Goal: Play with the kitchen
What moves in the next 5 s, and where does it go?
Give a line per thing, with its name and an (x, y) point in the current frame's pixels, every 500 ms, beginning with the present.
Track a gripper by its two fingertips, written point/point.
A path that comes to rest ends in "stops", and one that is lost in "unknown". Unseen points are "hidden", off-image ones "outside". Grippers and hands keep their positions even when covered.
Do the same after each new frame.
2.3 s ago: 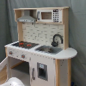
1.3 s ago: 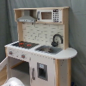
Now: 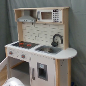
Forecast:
white toy oven door with window: (2, 76) (2, 76) (2, 76) (2, 76) (2, 76) (2, 76) (2, 76) (2, 76) (6, 76) (11, 76) (14, 76)
gripper: outside outside outside outside outside outside outside outside (1, 66)/(1, 73) (9, 66)/(10, 73) (14, 64)/(14, 72)

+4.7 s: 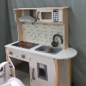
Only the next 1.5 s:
white toy oven door with window: (12, 76) (15, 76) (17, 75) (19, 74)
gripper: (12, 66)/(12, 73) (15, 63)/(15, 71) (17, 64)/(18, 71) (22, 63)/(23, 71)

